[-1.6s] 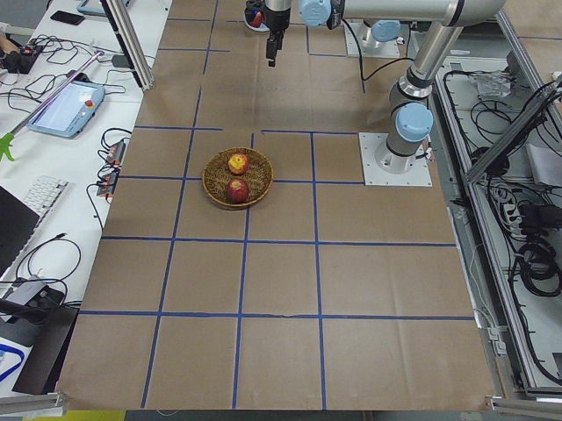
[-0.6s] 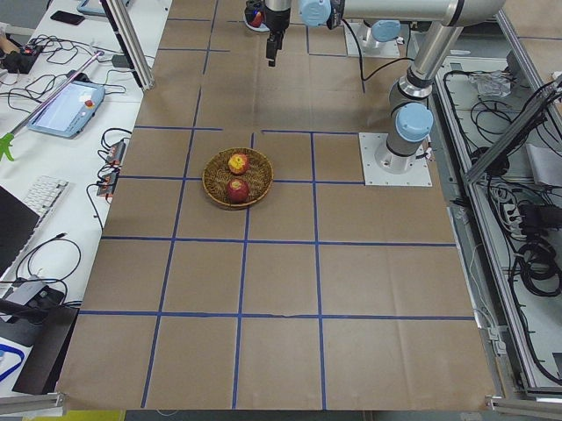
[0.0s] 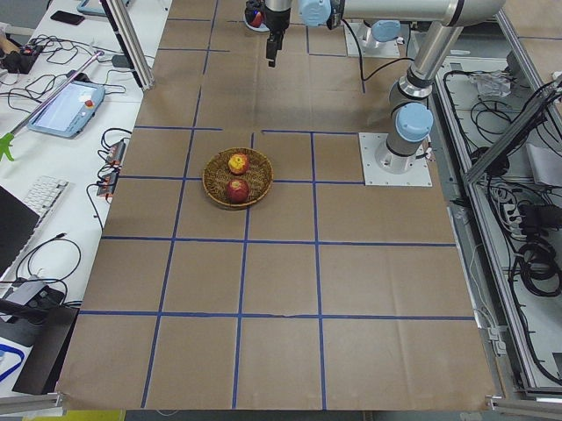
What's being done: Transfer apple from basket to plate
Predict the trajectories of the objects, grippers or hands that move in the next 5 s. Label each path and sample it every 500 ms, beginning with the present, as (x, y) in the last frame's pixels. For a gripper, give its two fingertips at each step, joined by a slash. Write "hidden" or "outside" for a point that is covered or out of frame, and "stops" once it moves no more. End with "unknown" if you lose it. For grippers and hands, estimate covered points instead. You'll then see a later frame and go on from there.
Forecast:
yellow-red apple: (238, 163) (238, 163) (238, 163) (238, 163) (238, 163) (238, 163) (238, 163) (240, 141) (243, 118) (245, 95) (250, 90)
right gripper: (271, 68)/(272, 62) (271, 74)/(272, 68) (271, 80)/(271, 74) (267, 91)/(267, 85) (240, 134)/(242, 125) (224, 163)/(227, 153) (228, 171)/(232, 160) (232, 148)/(235, 138) (235, 124)/(239, 114) (239, 101)/(243, 92) (245, 96)/(248, 87)

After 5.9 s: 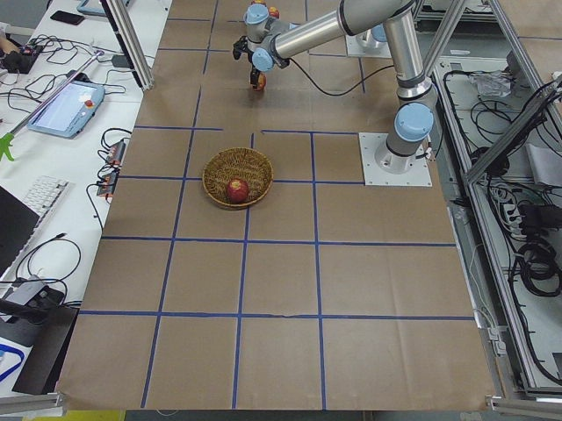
yellow-red apple: (257, 82) (257, 82) (257, 82) (257, 82) (257, 82) (257, 82) (257, 82) (257, 82) (257, 67) (256, 39) (257, 28)
right gripper: (255, 88)/(256, 78) (252, 76)/(253, 67) (257, 68)/(258, 61) (268, 64)/(269, 58) (276, 61)/(276, 56) (275, 62)/(276, 57) stops
left gripper: outside outside outside outside outside outside outside (254, 90)/(256, 79) (254, 74)/(255, 66) (252, 46)/(254, 37) (254, 34)/(256, 26)

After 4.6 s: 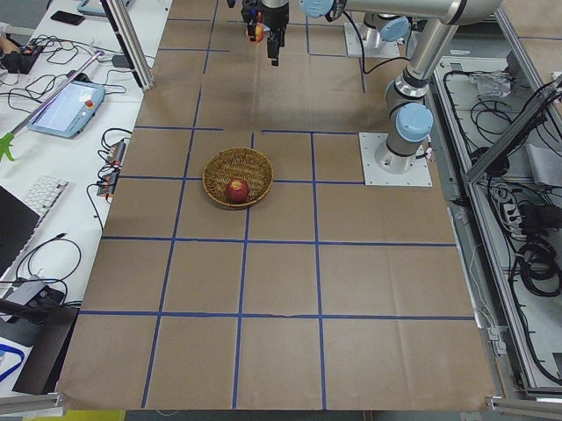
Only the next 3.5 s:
yellow-red apple: (256, 32) (257, 26) (259, 20) (261, 15) stops
left gripper: (252, 39)/(254, 31) (255, 32)/(256, 24) (257, 25)/(259, 17) (260, 19)/(261, 11) (260, 20)/(261, 10) (260, 20)/(261, 9) outside outside

